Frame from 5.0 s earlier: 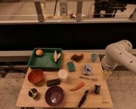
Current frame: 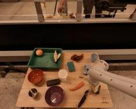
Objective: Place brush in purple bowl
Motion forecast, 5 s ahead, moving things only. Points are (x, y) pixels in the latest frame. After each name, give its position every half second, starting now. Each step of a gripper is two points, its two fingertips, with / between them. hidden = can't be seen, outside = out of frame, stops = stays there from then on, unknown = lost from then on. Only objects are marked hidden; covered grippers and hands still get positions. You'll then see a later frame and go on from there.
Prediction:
orange carrot: (78, 87) (78, 87) (78, 87) (78, 87) (77, 87) (77, 87) (77, 86) (76, 85) (80, 87) (83, 94) (83, 97)
robot's right gripper: (96, 90)/(84, 78) (95, 90)/(83, 79) (95, 91)/(83, 81) (94, 91)/(83, 81) (94, 91)/(82, 81) (95, 92)/(83, 82) (96, 94)/(84, 84) (96, 97)/(84, 86) (96, 96)/(84, 86) (97, 96)/(85, 84) (96, 96)/(84, 84)

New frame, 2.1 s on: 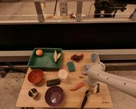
black-handled brush: (91, 94) (91, 94) (91, 94) (91, 94) (91, 94) (91, 95) (91, 95) (91, 95) (91, 94) (90, 89) (90, 84)
orange carrot: (77, 87) (77, 87) (77, 86) (76, 85) (81, 87) (83, 96) (83, 96) (82, 95) (80, 93) (80, 90) (81, 88)
robot's right gripper: (94, 91)/(83, 81) (95, 92)/(83, 82) (96, 95)/(84, 84) (96, 97)/(84, 86) (96, 96)/(84, 85) (97, 96)/(85, 84) (96, 96)/(84, 84) (92, 95)/(85, 88) (89, 92)/(87, 90) (89, 86)/(86, 83) (89, 81)/(85, 77)

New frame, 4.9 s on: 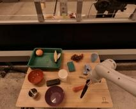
black-handled brush: (91, 84) (85, 84) (79, 87) (70, 90) (61, 93) (55, 94) (53, 95) (52, 94) (50, 96) (47, 96) (46, 95)
orange carrot: (80, 88) (84, 89) (83, 91) stops
purple bowl: (55, 96) (55, 96) (55, 96) (55, 96) (55, 96) (55, 96) (55, 96) (55, 96) (55, 96) (55, 97) (53, 99)
robot's right gripper: (90, 82)/(86, 77) (85, 82)/(80, 78) (77, 84)/(74, 83) (68, 86)/(67, 86) (58, 91)/(57, 91) (55, 93)/(53, 94) (56, 92)/(49, 96) (59, 89)/(45, 97) (59, 89)/(45, 97) (60, 88)/(45, 95) (61, 86)/(47, 92)

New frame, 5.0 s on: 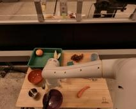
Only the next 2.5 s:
black-handled brush: (46, 95) (45, 95) (42, 93) (41, 93) stops
purple bowl: (53, 99) (51, 100) (48, 101) hidden hidden hidden
robot's right gripper: (61, 86)/(47, 92) (63, 85)/(48, 90) (64, 84)/(49, 89) (65, 84)/(49, 87) stops

